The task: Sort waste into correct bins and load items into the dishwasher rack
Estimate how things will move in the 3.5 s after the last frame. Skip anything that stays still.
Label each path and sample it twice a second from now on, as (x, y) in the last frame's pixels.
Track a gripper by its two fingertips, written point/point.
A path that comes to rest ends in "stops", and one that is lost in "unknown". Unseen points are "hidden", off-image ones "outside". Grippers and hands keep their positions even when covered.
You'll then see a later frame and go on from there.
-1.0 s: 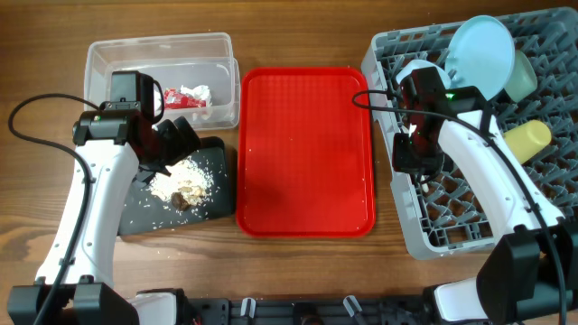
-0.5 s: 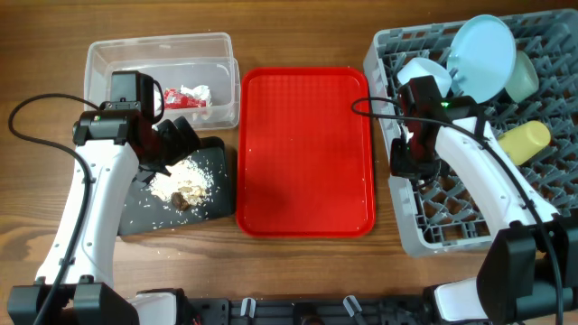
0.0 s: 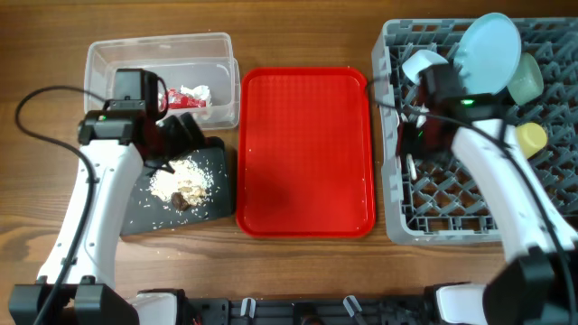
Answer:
robot's left gripper: (158, 165)/(198, 141) (179, 180)/(224, 170) (153, 197)/(203, 193) (153, 198)/(203, 193) (153, 198)/(203, 193) (153, 198)/(203, 193) (140, 202)/(190, 193) (139, 176)/(183, 168)
robot's right gripper: (403, 153)/(427, 157) (390, 137)/(436, 139) (412, 185)/(463, 183) (425, 173)/(481, 168) (399, 168)/(446, 162) stops

